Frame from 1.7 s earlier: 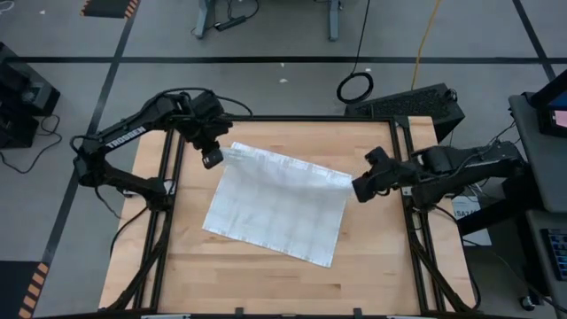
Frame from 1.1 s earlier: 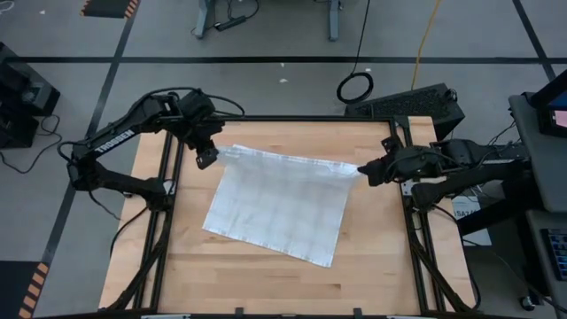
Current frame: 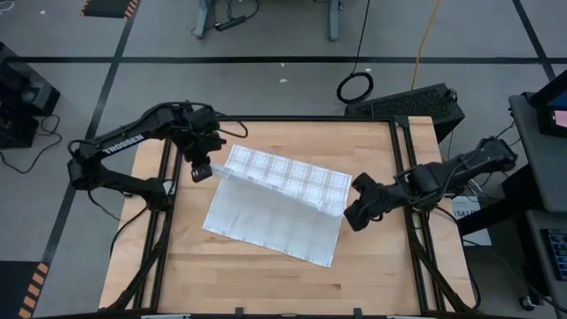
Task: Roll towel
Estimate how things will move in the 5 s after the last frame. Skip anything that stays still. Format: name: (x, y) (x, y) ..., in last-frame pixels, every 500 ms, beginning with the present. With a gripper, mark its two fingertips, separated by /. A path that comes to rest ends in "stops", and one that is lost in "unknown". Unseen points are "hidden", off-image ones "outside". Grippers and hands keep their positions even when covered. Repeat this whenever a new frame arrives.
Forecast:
robot's left gripper: (209, 169)/(209, 170) (206, 178)/(206, 178) (205, 188)/(205, 189) (205, 191)/(205, 192) (204, 194)/(204, 195) (203, 193)/(205, 201) (213, 191)/(214, 196) (209, 198)/(210, 200) (198, 220)/(199, 222) (210, 212)/(210, 214) (208, 223)/(209, 225)
robot's right gripper: (346, 214)/(346, 214) (344, 225)/(344, 225) (338, 241)/(338, 241) (335, 247)/(335, 247) (332, 252)/(333, 251) (332, 261)/(335, 256) (324, 255)/(326, 252) (324, 251)/(324, 250) (323, 251)/(324, 250) (323, 251)/(324, 250) (318, 245)/(319, 245)

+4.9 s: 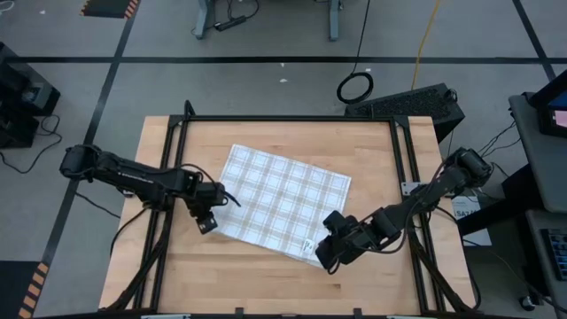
robot's left gripper: (209, 223)/(210, 224) (214, 222)/(214, 224) (209, 231)/(209, 232) (216, 229)/(217, 231) (217, 228)/(218, 230) (224, 222)/(224, 224) (237, 207)/(237, 210) (237, 219)/(238, 221) (222, 210)/(223, 212) (230, 180)/(231, 182) (238, 214)/(239, 216)
robot's right gripper: (319, 244)/(320, 244) (299, 260)/(299, 260) (297, 259)/(297, 259) (303, 265)/(303, 265) (320, 243)/(320, 243) (317, 233)/(317, 233) (301, 212)/(301, 212) (291, 223)/(291, 223) (292, 237)/(292, 237) (284, 244)/(284, 244) (298, 233)/(298, 233)

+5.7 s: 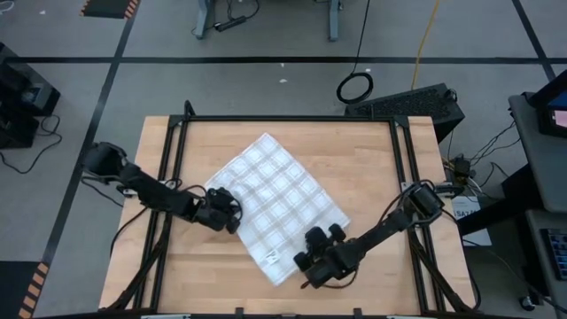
white plaid towel: (274, 208) (278, 209) (282, 209) (282, 207) (280, 207) (276, 207) (280, 207) (285, 208) stops
robot's left gripper: (236, 208)/(237, 209) (243, 192)/(245, 193) (248, 236)/(248, 238) (248, 236)/(249, 238) (242, 231)/(243, 233) (236, 227)/(236, 229) (236, 212)/(238, 214) (244, 212)/(245, 214) (243, 246)/(242, 249) (239, 254)/(236, 268) (242, 267)/(238, 282)
robot's right gripper: (310, 241)/(310, 241) (304, 252)/(304, 252) (328, 251)/(328, 251) (331, 261)/(331, 261) (323, 275)/(323, 275) (320, 248)/(320, 248) (326, 239)/(326, 239) (328, 248)/(328, 248) (335, 271)/(335, 271) (333, 290)/(334, 281) (318, 286)/(321, 274)

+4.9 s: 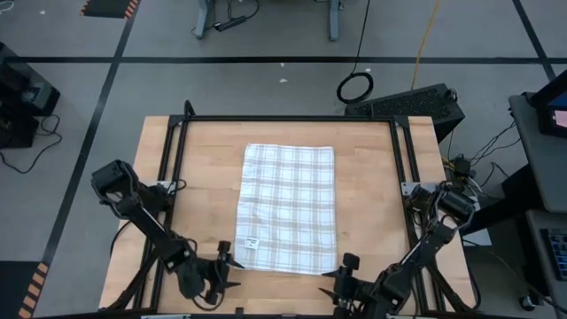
white plaid towel: (287, 210) (287, 210) (287, 210) (287, 210) (287, 210) (287, 211) (286, 216) (282, 227) (280, 233) stops
robot's left gripper: (244, 270)/(240, 285) (236, 265)/(231, 279) (238, 260)/(235, 274) (240, 260)/(239, 265) (239, 262)/(239, 263) (238, 263)/(238, 264) (238, 267)/(238, 268) (231, 295)/(230, 297) (231, 242)/(231, 243) (227, 277)/(226, 278) (224, 265)/(223, 266)
robot's right gripper: (319, 287)/(322, 275) (313, 279)/(316, 268) (312, 279)/(315, 268) (320, 290)/(322, 278) (331, 292)/(331, 279) (332, 277)/(332, 267) (333, 273)/(333, 272) (337, 294)/(337, 294) (330, 241)/(330, 241) (335, 265)/(335, 265) (332, 261)/(332, 261)

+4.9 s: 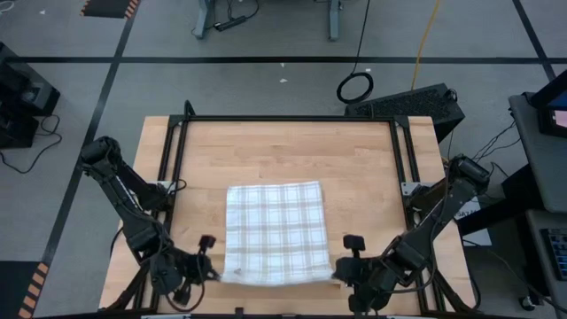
white plaid towel: (276, 236) (276, 229) (276, 223) (276, 216) (276, 216) (276, 214) (274, 206) (276, 204) stops
robot's left gripper: (221, 280)/(220, 281) (228, 226)/(228, 227) (226, 205)/(226, 206) (227, 201)/(227, 202) (227, 204)/(227, 205) (229, 200)/(229, 201) (229, 194)/(229, 195) (232, 189)/(232, 190) (232, 187)/(232, 188) (231, 183)/(231, 184) (225, 172)/(228, 179)
robot's right gripper: (333, 276)/(333, 276) (324, 213)/(324, 213) (320, 194)/(320, 194) (316, 191)/(316, 191) (316, 191)/(316, 191) (314, 186)/(314, 186) (313, 176)/(313, 176) (313, 171)/(313, 171) (311, 164)/(311, 164) (309, 166)/(313, 157) (311, 181)/(317, 170)

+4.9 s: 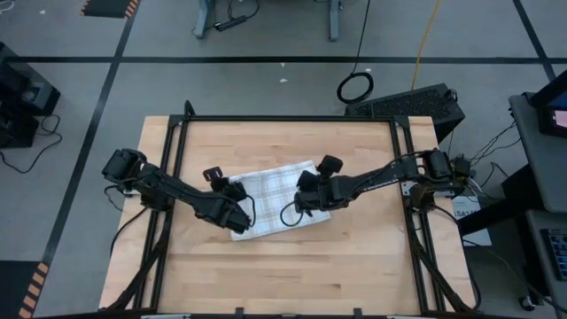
white plaid towel: (276, 200) (276, 200) (276, 200) (276, 200) (276, 200) (276, 202) (280, 206) (283, 208) (285, 211) stops
robot's left gripper: (228, 177)/(231, 182) (211, 161)/(218, 173) (261, 193)/(265, 203) (268, 206)/(272, 212) (253, 197)/(256, 203) (249, 207)/(251, 213) (247, 189)/(249, 195) (253, 222)/(253, 229) (245, 212)/(246, 218) (248, 186)/(251, 192) (250, 219)/(251, 225)
robot's right gripper: (311, 177)/(317, 167) (309, 195)/(315, 185) (307, 202)/(312, 194) (295, 202)/(296, 202) (285, 191)/(285, 191) (292, 201)/(292, 201) (291, 223)/(291, 223) (313, 208)/(313, 208) (320, 227)/(320, 226) (310, 239)/(310, 239) (323, 236)/(323, 236)

